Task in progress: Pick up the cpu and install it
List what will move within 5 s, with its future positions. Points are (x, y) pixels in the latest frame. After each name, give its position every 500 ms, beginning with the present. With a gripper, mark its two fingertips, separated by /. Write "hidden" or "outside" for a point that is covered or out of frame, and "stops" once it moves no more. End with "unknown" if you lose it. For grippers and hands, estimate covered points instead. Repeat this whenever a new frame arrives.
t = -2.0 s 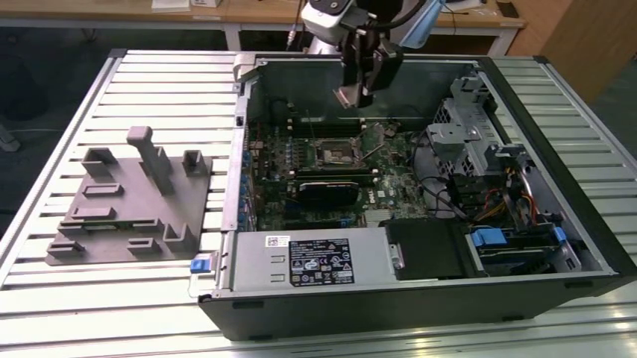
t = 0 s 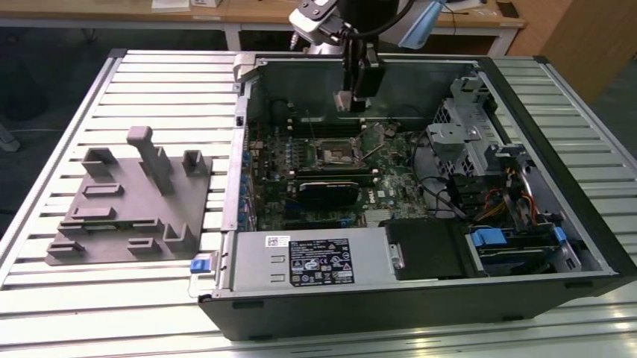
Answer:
silver square CPU: (348, 101) (347, 104) (347, 107) (346, 108) (346, 108) (345, 110) (344, 111) (343, 114) (342, 118) (341, 121) (340, 124)
gripper: (354, 118)/(348, 100) (353, 120)/(347, 101) (352, 123)/(347, 104) (352, 125)/(346, 106) (351, 125)/(346, 107) (350, 126)/(345, 108) (349, 128)/(344, 110) (347, 129)/(342, 111) (346, 133)/(341, 115) (345, 136)/(340, 119) (344, 138)/(339, 120)

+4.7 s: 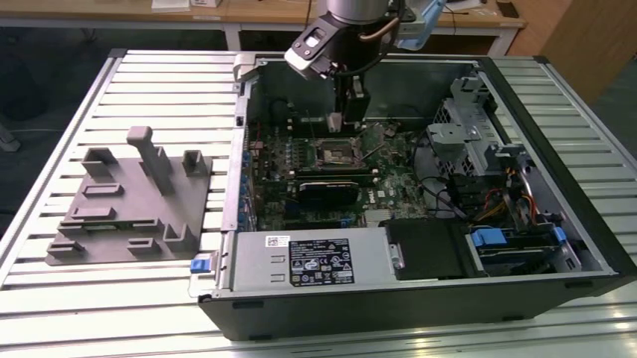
silver square CPU: (340, 122) (340, 124) (339, 126) (338, 128) (338, 130) (337, 131) stops
gripper: (345, 137)/(340, 120) (344, 139)/(339, 121) (342, 142)/(338, 124) (342, 145)/(337, 127) (341, 146)/(337, 129) stops

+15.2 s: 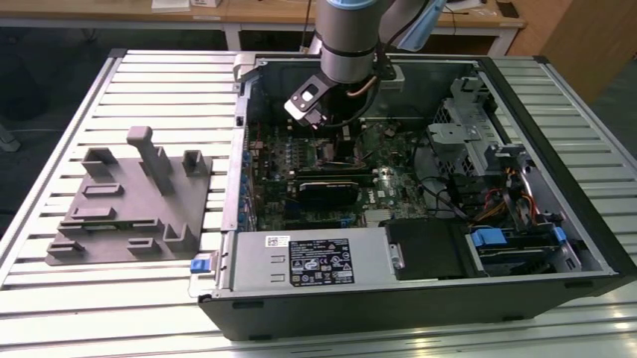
gripper: (337, 167)/(334, 150) (337, 167)/(334, 149) (337, 168)/(334, 148) (337, 166)/(334, 146) (338, 162)/(335, 145) (337, 158)/(335, 147) (337, 154)/(336, 150) stops

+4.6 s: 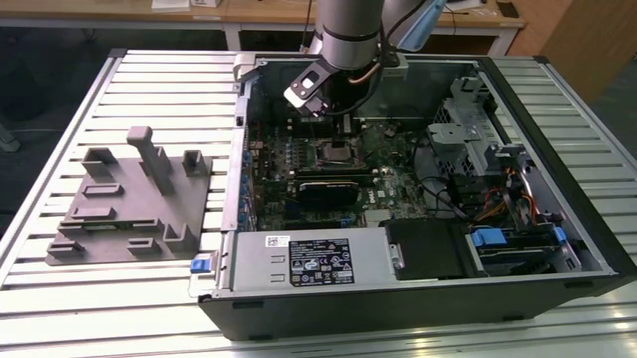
gripper: (336, 151)/(336, 151) (337, 151)/(337, 150) (337, 150)/(337, 150) (337, 150)/(337, 150) (337, 149)/(337, 149) (337, 149)/(337, 149) (337, 149)/(337, 149) (337, 146)/(337, 146) (338, 141)/(338, 141) (339, 135)/(339, 135) (340, 132)/(339, 132)

